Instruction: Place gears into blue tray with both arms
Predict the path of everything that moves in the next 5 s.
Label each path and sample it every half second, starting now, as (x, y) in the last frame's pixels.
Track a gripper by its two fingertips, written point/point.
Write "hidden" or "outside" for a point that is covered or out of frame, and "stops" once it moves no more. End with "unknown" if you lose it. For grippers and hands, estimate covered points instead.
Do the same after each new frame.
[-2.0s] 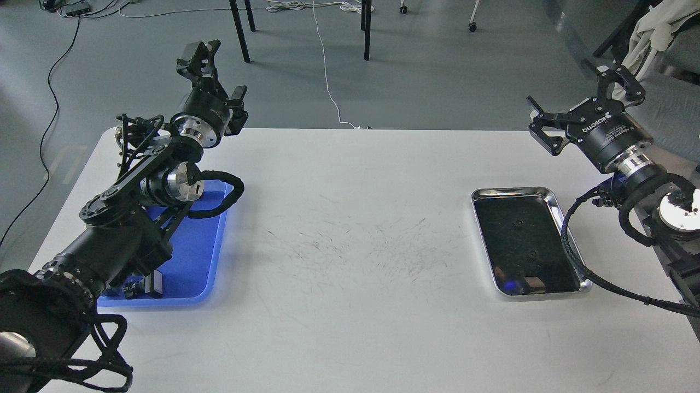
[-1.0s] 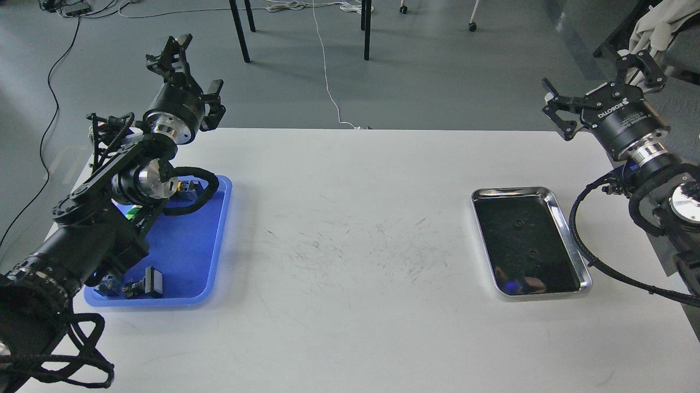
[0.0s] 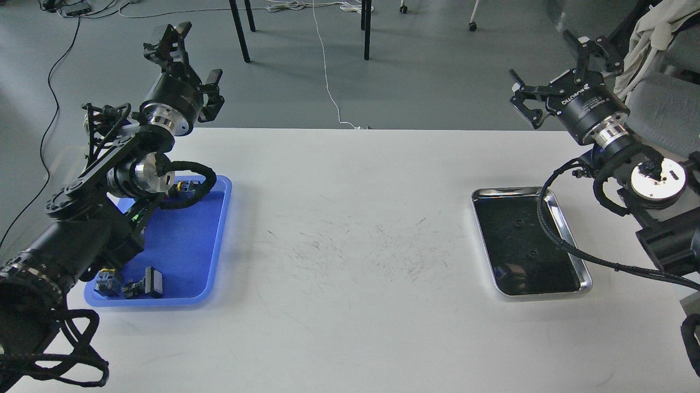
small black gear: (520, 224) (520, 224) (520, 224) hidden hidden hidden (514, 222) (496, 209) (430, 174) (353, 212) (331, 245)
robot's left gripper: (185, 28)/(216, 70) (182, 25)/(213, 67) (158, 20)/(192, 62) (149, 18)/(183, 60) (146, 16)/(180, 59) (142, 17)/(176, 60) (142, 17)/(177, 60) (137, 16)/(171, 59) (136, 16)/(171, 59) (135, 16)/(170, 59) (128, 14)/(163, 58)
robot's right gripper: (564, 34)/(513, 67) (571, 13)/(552, 72) (529, 162)/(564, 184) (511, 210)/(553, 212) (495, 226)/(534, 225) (500, 228)/(534, 228) (510, 223)/(529, 224) (505, 218)/(506, 218) (422, 162)/(422, 163) (352, 210)/(352, 211) (322, 244)/(323, 245)

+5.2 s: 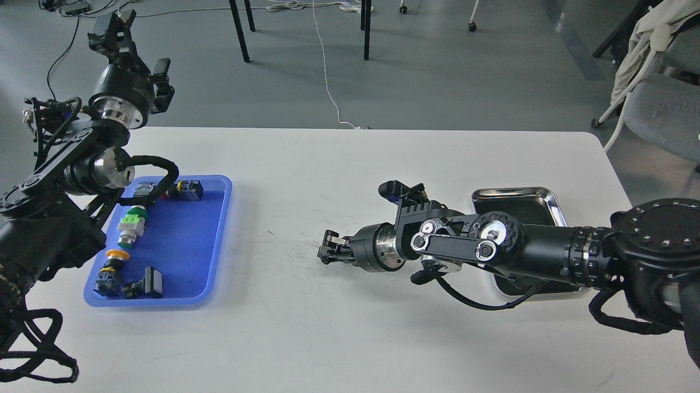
small black gear: (324, 257) (325, 263) (325, 265) (325, 265) (325, 265) (325, 265) (325, 265) (325, 265) (324, 264) (286, 229) (204, 208)
robot's left gripper: (127, 16)/(162, 59) (126, 17)/(161, 60) (125, 9)/(156, 54) outside/(171, 47) (183, 21)/(194, 66) (263, 97)/(245, 120) (338, 251)/(311, 221) (342, 271)/(317, 246) (327, 263)/(321, 258) (308, 240)/(305, 238) (170, 203)/(166, 202)
robot's right gripper: (324, 254)/(327, 255) (314, 245)/(348, 260) (291, 124)/(316, 160) (495, 24)/(465, 77) (631, 117)/(577, 144) (621, 135)/(569, 160) (615, 137)/(564, 161) (615, 136)/(564, 161) (612, 141)/(561, 166) (609, 141)/(559, 167) (605, 142)/(556, 168)

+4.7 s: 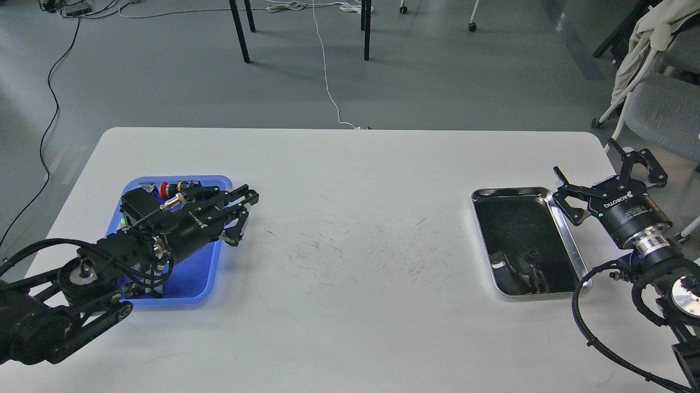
small black gear: (252, 196) (158, 219) (173, 223) (179, 219) (182, 222) (182, 224) hidden (182, 224) stops
robot's left gripper: (246, 193)/(243, 191) (158, 219)/(154, 218) (173, 221)/(169, 220) (179, 216)/(175, 216) (195, 224)/(163, 219) (211, 155)/(174, 153) (237, 55)/(240, 97) (206, 73)/(228, 114) (189, 70)/(212, 111) (188, 75)/(211, 115) (187, 77)/(209, 117)
robot's right gripper: (608, 141)/(558, 166) (600, 144)/(551, 170) (599, 144)/(551, 170) (599, 144)/(551, 170) (601, 140)/(552, 167) (598, 137)/(550, 163) (551, 73)/(511, 122) (472, 192)/(501, 211) (526, 224)/(565, 231) (532, 238)/(571, 243) (522, 251)/(557, 255)

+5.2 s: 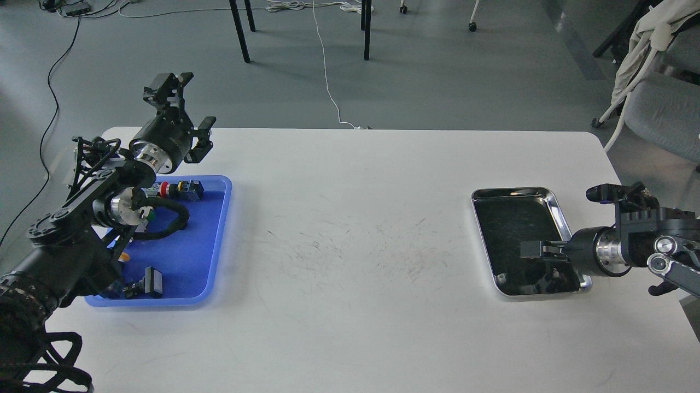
small black gear: hidden hidden (534, 255) (515, 218) (471, 169) (326, 177) (305, 259) (313, 259) (306, 267) stops
robot's left gripper: (187, 77)/(210, 116) (186, 77)/(209, 116) (185, 77)/(208, 117) (184, 76)/(207, 115) (180, 72)/(204, 112) (182, 75)/(205, 115) (180, 73)/(203, 113) (185, 75)/(207, 115) (188, 82)/(208, 122) (193, 83)/(199, 123) (292, 149)/(264, 163)
robot's right gripper: (519, 250)/(551, 253) (521, 251)/(543, 250) (524, 253)/(538, 252) (530, 250)/(531, 250) (479, 151)/(480, 151) (310, 184)/(311, 184) (310, 261)/(311, 261) (312, 259)/(324, 263) (290, 217)/(321, 236) (402, 50)/(394, 99) (645, 101)/(597, 131)

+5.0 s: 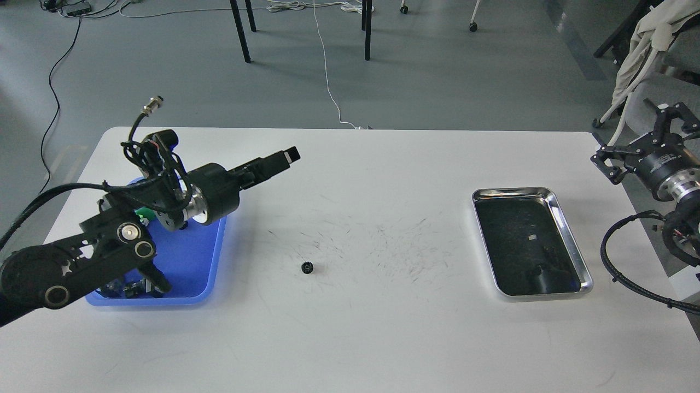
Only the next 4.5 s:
small black gear: (307, 267) (307, 267) (307, 267) (302, 261) (288, 244) (214, 219) (176, 241) (179, 249) stops
robot's left gripper: (296, 152)/(267, 165) (346, 264)/(317, 233) (323, 266)/(298, 245) (314, 271)/(298, 259) (303, 267)/(302, 265) (202, 216)/(199, 215) (178, 243)/(173, 241) (194, 251)/(156, 236) (159, 109)/(126, 124) (161, 36)/(176, 81)
robot's right gripper: (646, 104)/(598, 133) (610, 115)/(565, 145) (580, 98)/(534, 131) (604, 114)/(556, 143) (603, 114)/(556, 143) (603, 109)/(555, 138) (599, 108)/(552, 138) (599, 108)/(551, 138) (601, 87)/(552, 118) (563, 34)/(514, 72)

